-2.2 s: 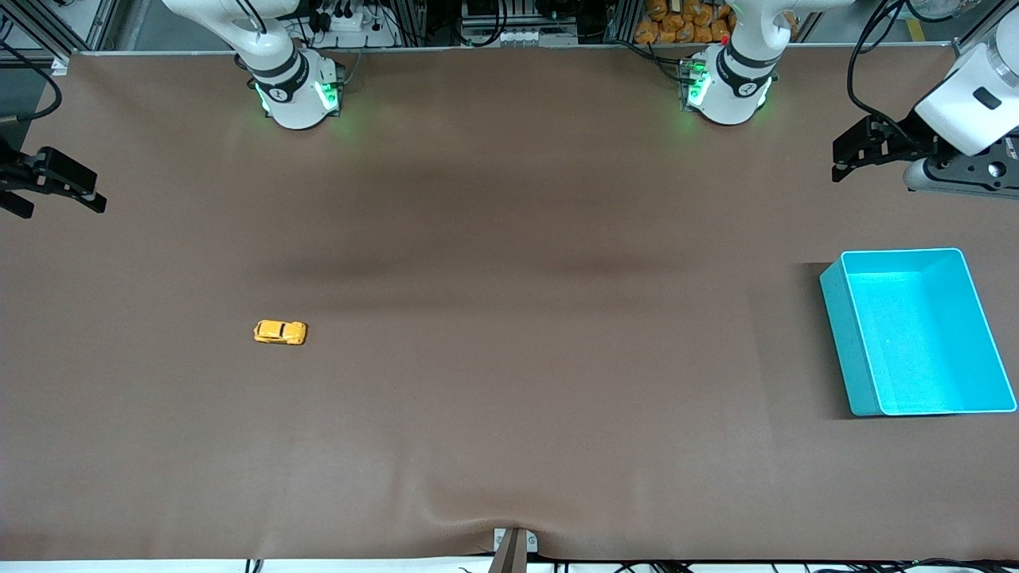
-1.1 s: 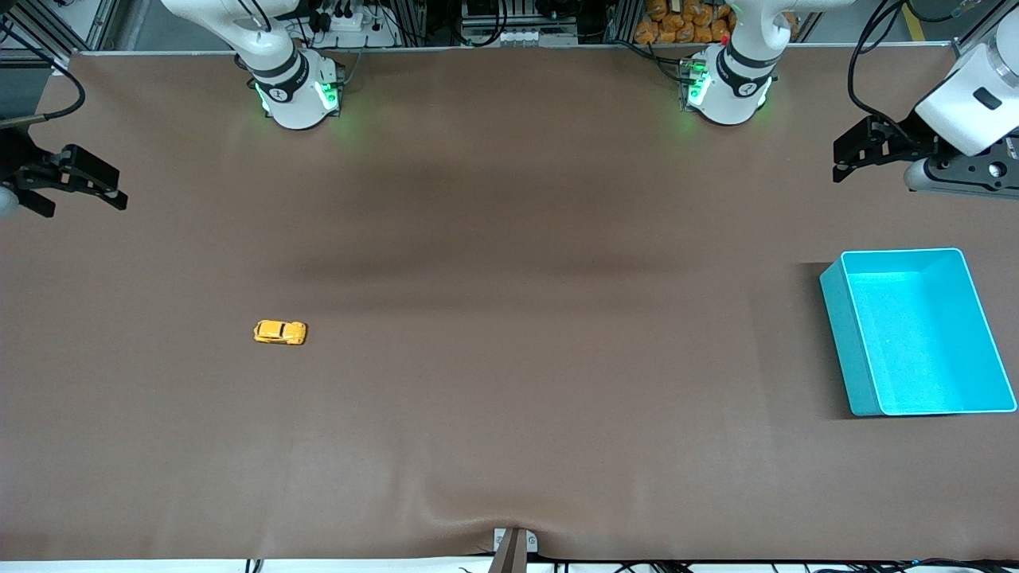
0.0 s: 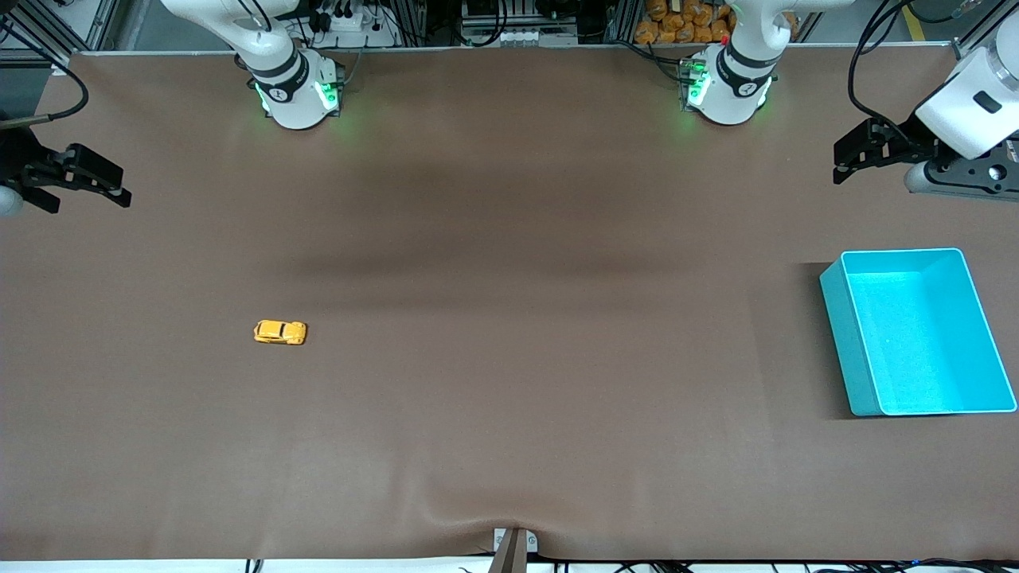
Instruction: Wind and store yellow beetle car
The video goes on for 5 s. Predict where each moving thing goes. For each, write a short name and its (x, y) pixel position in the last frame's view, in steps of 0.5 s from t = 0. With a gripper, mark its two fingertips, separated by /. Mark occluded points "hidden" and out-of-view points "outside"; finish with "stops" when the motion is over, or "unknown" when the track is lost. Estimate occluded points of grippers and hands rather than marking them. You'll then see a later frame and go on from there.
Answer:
robot's right gripper: (61, 207)/(127, 201) (61, 207)/(127, 201) (64, 205)/(129, 199) (79, 207)/(144, 198) (174, 256)/(229, 239) (240, 313)/(277, 282) (245, 347)/(266, 307) (258, 355)/(270, 314) (267, 351)/(276, 313) (270, 349)/(277, 314) (276, 342)/(281, 315)

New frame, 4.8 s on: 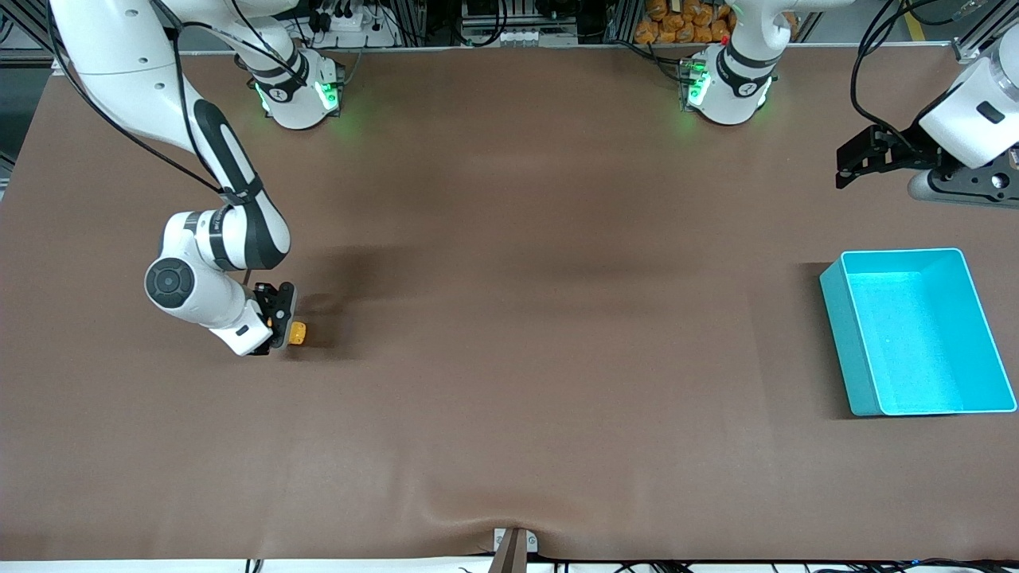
yellow beetle toy car: (280, 333) (280, 331) (281, 331) (271, 331) (259, 331) (237, 330) (217, 329) (197, 328) (181, 328) (236, 331) (437, 338)
robot's right gripper: (273, 343)/(279, 313) (277, 339)/(281, 320) (278, 339)/(281, 320) (271, 339)/(275, 320) (256, 339)/(260, 320) (233, 339)/(236, 320) (206, 338)/(210, 319) (179, 337)/(184, 318) (173, 338)/(179, 315) (159, 350)/(167, 309) (129, 350)/(138, 306)

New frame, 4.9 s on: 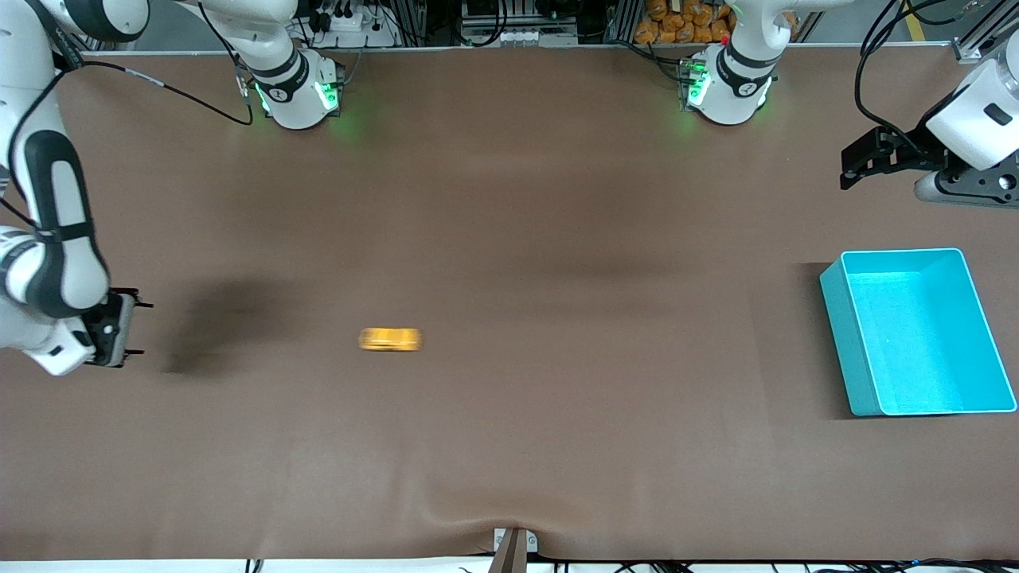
yellow beetle toy car: (390, 339) (681, 333) (793, 318) stops
robot's left gripper: (845, 184)/(914, 190) (845, 184)/(914, 190) (845, 184)/(913, 191) (854, 200)/(920, 203) (839, 262)/(900, 265) (831, 317)/(884, 314) (810, 331)/(857, 320) (796, 311)/(834, 288) (796, 322)/(816, 288) (814, 332)/(814, 294) (798, 332)/(798, 296)
robot's right gripper: (137, 350)/(146, 307) (92, 345)/(103, 298) (42, 335)/(63, 285) outside/(21, 277) outside/(4, 272) outside/(3, 270) outside/(44, 251) outside/(63, 231) (32, 221)/(98, 214) (55, 216)/(121, 210) (51, 205)/(119, 199)

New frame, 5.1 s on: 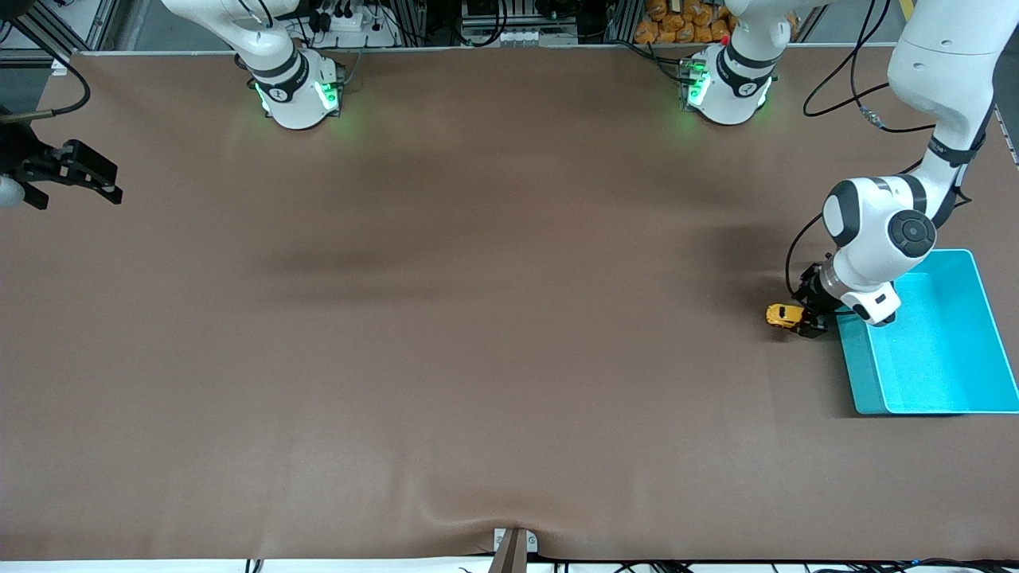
yellow beetle toy car: (793, 318) (794, 318) (835, 315) (910, 331) (939, 332) (928, 327) (917, 322) (907, 322) (903, 323) stops
robot's left gripper: (796, 330)/(796, 298) (788, 330)/(789, 311) (829, 326)/(835, 306) (906, 345)/(913, 326) (933, 341)/(944, 325) (914, 333)/(931, 325) (906, 323)/(928, 319) (895, 325)/(916, 322) (886, 329)/(907, 327) (886, 325)/(908, 324) (896, 331)/(943, 329)
robot's right gripper: (50, 204)/(118, 198) (40, 196)/(109, 191) (33, 195)/(103, 190) (31, 194)/(103, 189) (19, 192)/(92, 188) stops

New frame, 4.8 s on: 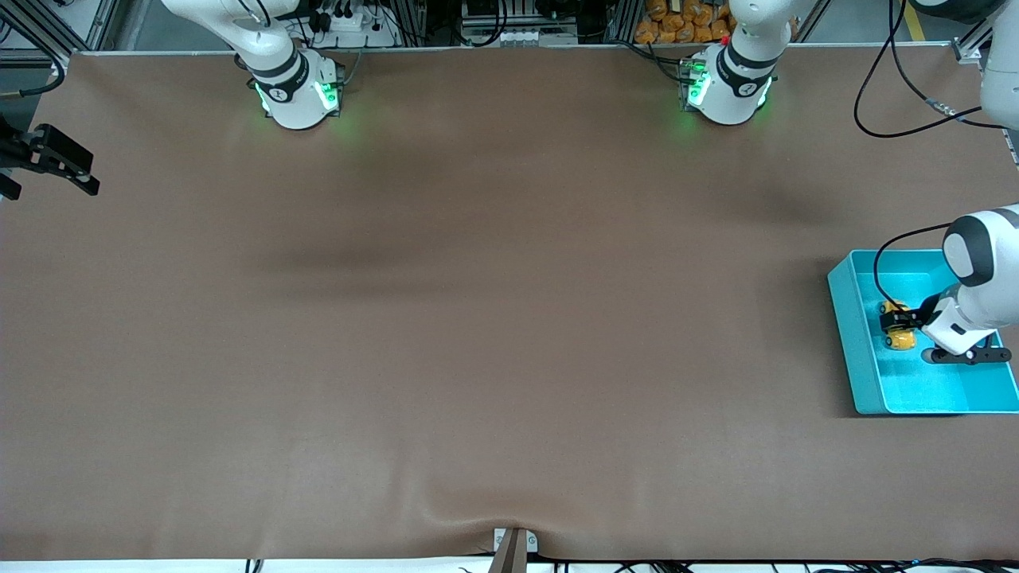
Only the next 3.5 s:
robot's left gripper: (885, 327)/(917, 326) (914, 320)/(968, 319) (873, 282)/(930, 278) (830, 231)/(889, 225) (819, 183)/(884, 181) (830, 174)/(896, 178) (841, 181)/(909, 185) (842, 182)/(910, 184)

